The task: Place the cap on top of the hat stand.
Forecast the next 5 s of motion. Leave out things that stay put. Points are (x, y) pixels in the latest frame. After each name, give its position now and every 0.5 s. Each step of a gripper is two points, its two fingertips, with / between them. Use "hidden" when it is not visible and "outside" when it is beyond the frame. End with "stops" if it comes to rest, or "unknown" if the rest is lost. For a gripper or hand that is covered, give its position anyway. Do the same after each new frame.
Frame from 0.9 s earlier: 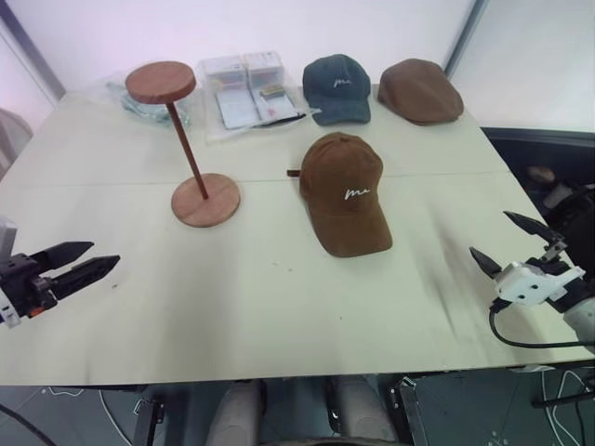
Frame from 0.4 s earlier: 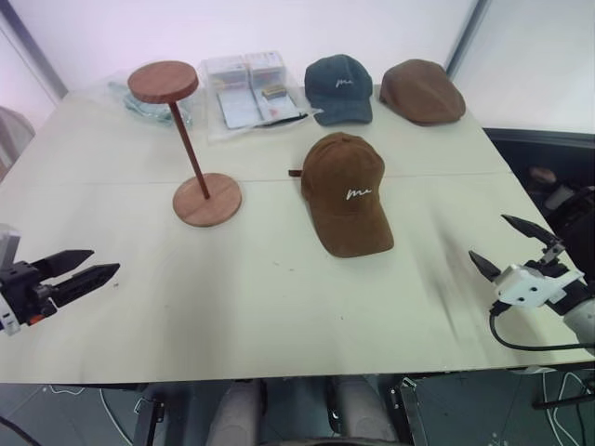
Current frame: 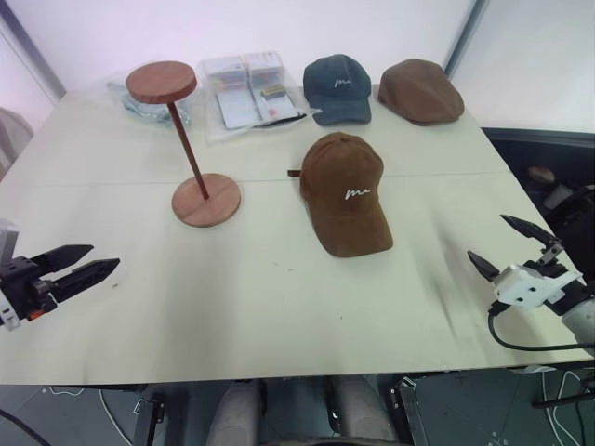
brown baseball cap: (344, 193) (344, 193) (344, 193) (344, 193) (337, 197) (335, 192) (302, 56) (214, 2) (125, 7) (123, 45) (161, 105)
left gripper: (94, 246)/(120, 260) (123, 228)/(146, 244) (198, 208)/(218, 232) (194, 206)/(214, 230) (189, 206)/(209, 230) (184, 207)/(206, 230) (119, 185)/(145, 207) (66, 175)/(97, 196) (31, 174)/(65, 195) (37, 169)/(72, 189) (45, 167)/(79, 187)
right gripper: (500, 215)/(467, 251) (464, 221)/(439, 259) (394, 221)/(377, 256) (384, 216)/(373, 250) (372, 229)/(364, 244) (370, 227)/(371, 233) (353, 83)/(349, 93) (283, 20)/(278, 33) (199, 35)/(195, 50) (183, 81)/(181, 93) (194, 106)/(180, 143)

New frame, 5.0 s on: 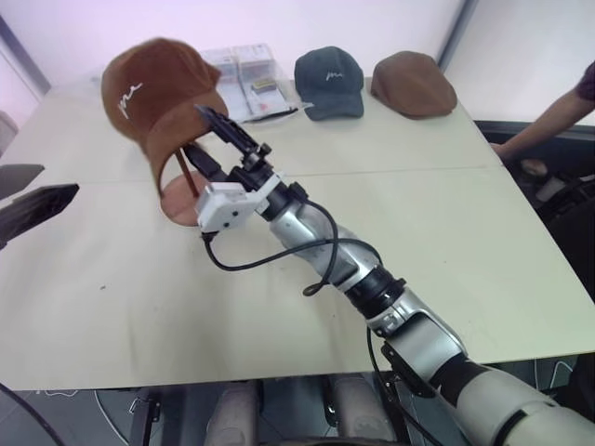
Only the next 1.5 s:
brown baseball cap: (161, 105) (155, 129) (161, 125) (171, 124)
left gripper: (45, 167)/(79, 187) (54, 170)/(86, 190) (62, 180)/(95, 199) (69, 219)/(108, 230)
right gripper: (194, 106)/(180, 143) (177, 163)/(162, 222) (276, 155)/(258, 212) (370, 151)/(353, 198)

